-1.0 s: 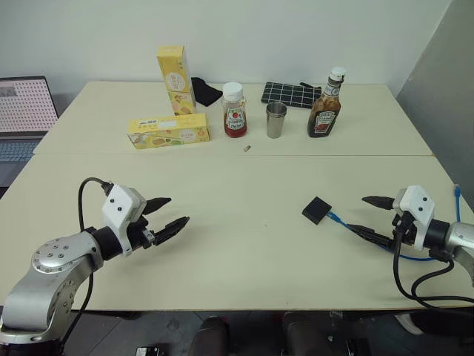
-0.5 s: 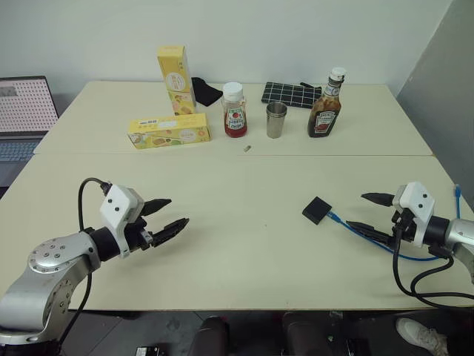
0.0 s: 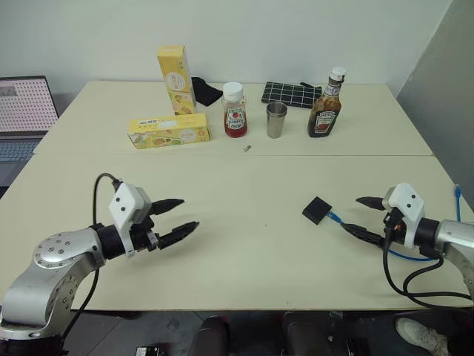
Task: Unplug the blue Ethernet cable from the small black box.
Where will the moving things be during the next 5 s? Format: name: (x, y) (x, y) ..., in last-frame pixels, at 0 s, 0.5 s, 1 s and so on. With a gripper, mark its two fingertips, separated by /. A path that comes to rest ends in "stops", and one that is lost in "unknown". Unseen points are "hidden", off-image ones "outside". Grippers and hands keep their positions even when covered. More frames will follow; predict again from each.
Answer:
small black box: (317, 210) (317, 210) (296, 200) (275, 190) (237, 190) (225, 197) (223, 200) (229, 210) (233, 214) (233, 218) (228, 226)
blue Ethernet cable: (410, 245) (410, 245) (392, 229) (374, 213) (339, 202) (328, 200) (327, 200) (328, 208) (333, 206) (334, 207) (335, 212)
left gripper: (184, 200)/(199, 222) (227, 215)/(233, 245) (222, 207)/(230, 232) (217, 199)/(227, 218) (220, 193)/(231, 205) (227, 191)/(231, 197) (228, 193)/(230, 197) (233, 204)/(234, 210) (237, 211)/(238, 216) (237, 214)/(237, 220) (232, 221)/(232, 227)
right gripper: (355, 200)/(340, 224) (341, 210)/(326, 230) (317, 197)/(308, 210) (292, 185)/(290, 191) (254, 178)/(254, 184) (241, 180)/(242, 187) (242, 183)/(244, 194) (257, 188)/(257, 214) (251, 196)/(249, 219) (247, 204)/(245, 218) (252, 211)/(252, 216)

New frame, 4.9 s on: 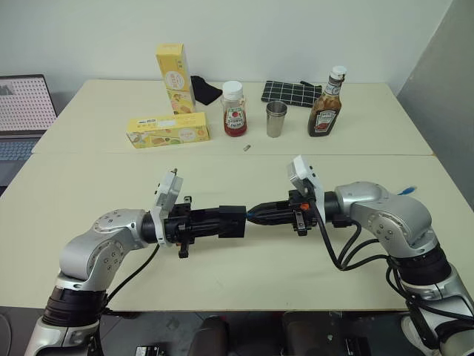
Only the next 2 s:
small black box: (232, 222) (213, 242) (201, 225) (170, 185) (155, 177)
blue Ethernet cable: (333, 210) (347, 220) (348, 211) stops
left gripper: (236, 217)/(236, 222) (217, 237)/(217, 243) (207, 221)/(208, 226) (173, 179)/(176, 184) (156, 169)/(161, 174)
right gripper: (247, 212)/(247, 218) (273, 206)/(273, 210) (290, 169)/(289, 173) (269, 166)/(260, 190) (244, 179)/(236, 206)

